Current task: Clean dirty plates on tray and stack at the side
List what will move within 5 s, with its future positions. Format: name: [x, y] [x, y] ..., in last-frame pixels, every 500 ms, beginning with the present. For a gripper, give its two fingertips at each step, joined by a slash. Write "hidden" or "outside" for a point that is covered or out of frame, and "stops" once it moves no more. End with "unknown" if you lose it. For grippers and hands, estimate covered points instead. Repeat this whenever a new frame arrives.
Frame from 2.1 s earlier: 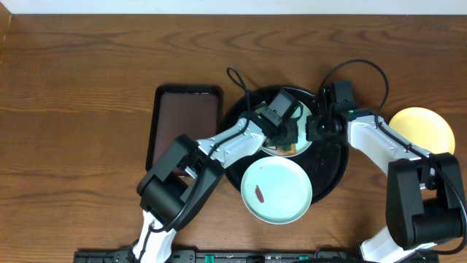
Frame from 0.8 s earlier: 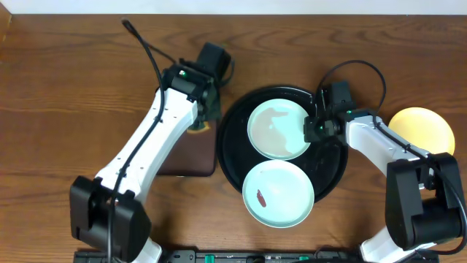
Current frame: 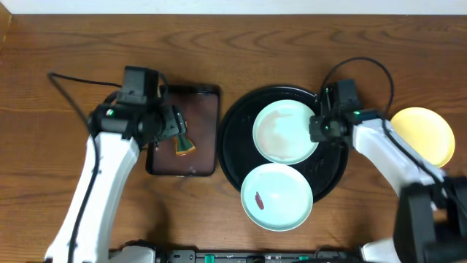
pale green plate: [285, 131] [296, 110] [282, 107] [286, 106] [290, 103] [291, 102] [290, 101] [289, 100] [295, 100] [326, 106] [398, 116]
robot's right gripper: [319, 129]/[319, 129] [333, 103]/[333, 103] [313, 90]/[313, 90] [311, 85]/[311, 85] [309, 86]/[309, 86] [311, 84]/[311, 84] [311, 84]/[311, 84] [310, 86]/[310, 86] [316, 87]/[316, 87] [354, 99]/[354, 99] [432, 131]/[432, 131]

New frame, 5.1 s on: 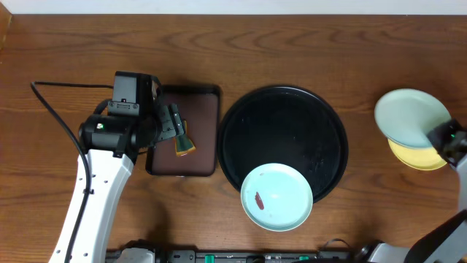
pale green plate: [412, 118] [417, 127] [421, 136] stops
pale green plate: [277, 197] [277, 197] [277, 197] [275, 194] [275, 171] [275, 148] [275, 148] stops
robot's left gripper: [150, 126]/[180, 119] [150, 127]/[180, 119] [150, 126]/[180, 119] [150, 126]/[180, 119] [150, 127]/[180, 119] [150, 126]/[180, 119] [150, 126]/[180, 119] [151, 127]/[181, 119] [159, 127]/[192, 118] [180, 136]/[188, 133] [183, 142]/[198, 138]
robot's right gripper: [443, 142]/[443, 142] [435, 119]/[445, 135] [305, 160]/[320, 160] [307, 187]/[311, 186] [305, 140]/[305, 140] [303, 147]/[314, 145] [304, 133]/[312, 132] [303, 143]/[303, 143] [310, 145]/[310, 145] stops

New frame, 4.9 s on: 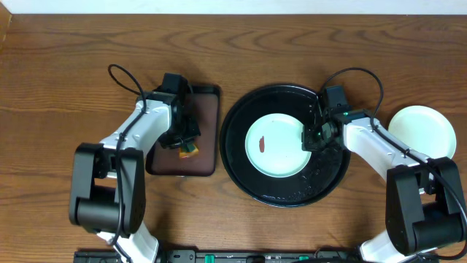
pale green plate: [278, 145] [278, 145] [278, 145] [278, 145] [278, 145] [278, 145] [278, 145] [279, 145] [280, 144] [282, 140] [284, 136]
green and yellow sponge: [186, 142] [185, 145] [188, 146] [192, 146] [191, 148] [192, 148] [208, 147] [252, 146] [278, 142] [279, 133] [280, 125]
round black tray: [285, 145] [285, 145] [285, 145] [285, 145] [285, 145] [285, 145] [285, 145] [285, 145] [286, 143] [289, 140] [292, 137]
robot's left gripper: [187, 141]/[192, 140] [179, 142]/[192, 139] [183, 145]/[199, 141] [195, 150]/[196, 150] [183, 149]/[197, 145] [191, 145]/[193, 145] [206, 125]/[207, 125] [276, 135]/[278, 135] [263, 144]/[265, 144] [258, 131]/[260, 131] [282, 124]/[284, 124]

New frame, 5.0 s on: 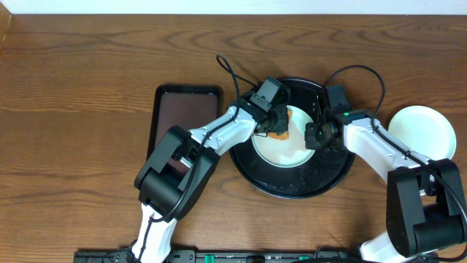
pale green plate: [284, 136] [279, 138] [274, 140] [273, 142] [274, 142] [274, 142] [274, 142] [276, 137] [278, 128] [281, 123] [285, 122]
green and yellow sponge: [280, 125] [267, 129] [255, 134] [242, 128] [255, 135] [227, 131] [191, 130] [183, 136] stops
round black tray: [292, 137] [286, 139] [280, 140] stops
robot's left gripper: [282, 124]/[284, 124] [284, 120]/[285, 120] [249, 128]/[250, 128] [234, 122]/[235, 122] [266, 131]/[267, 131] [239, 126]/[240, 126] [176, 127]/[187, 126] [153, 128]/[184, 124] stops
robot's right gripper: [316, 141]/[316, 141] [314, 137]/[314, 137] [306, 141]/[306, 141] [306, 142]/[306, 142] [307, 142]/[307, 142] [307, 141]/[307, 141] [307, 141]/[307, 141] [310, 128]/[310, 128] [317, 107]/[317, 107] [300, 114]/[300, 114] [304, 112]/[304, 112]

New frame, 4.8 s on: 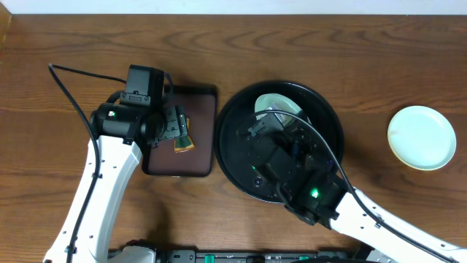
pale green plate: [283, 123] [287, 120] [287, 119] [287, 119] [296, 120] [369, 115] [426, 135] [422, 137] stops
robot's right gripper: [302, 114]/[302, 114] [304, 111]/[304, 111] [304, 110]/[304, 110] [304, 110]/[304, 110] [313, 113]/[313, 113] [397, 117]/[397, 117] [453, 158]/[453, 158] [387, 99]/[403, 110] [315, 136]/[347, 126] [323, 179]/[360, 161] [313, 166]/[349, 145]

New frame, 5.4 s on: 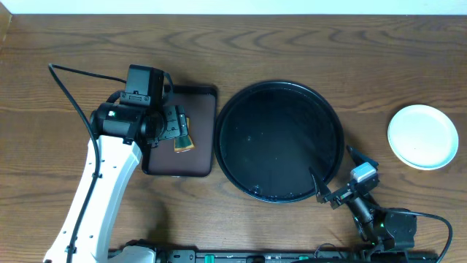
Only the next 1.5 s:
robot's left gripper: [150, 126]/[182, 121] [124, 109]/[160, 102] [108, 145]/[139, 135] [119, 154]/[144, 143]

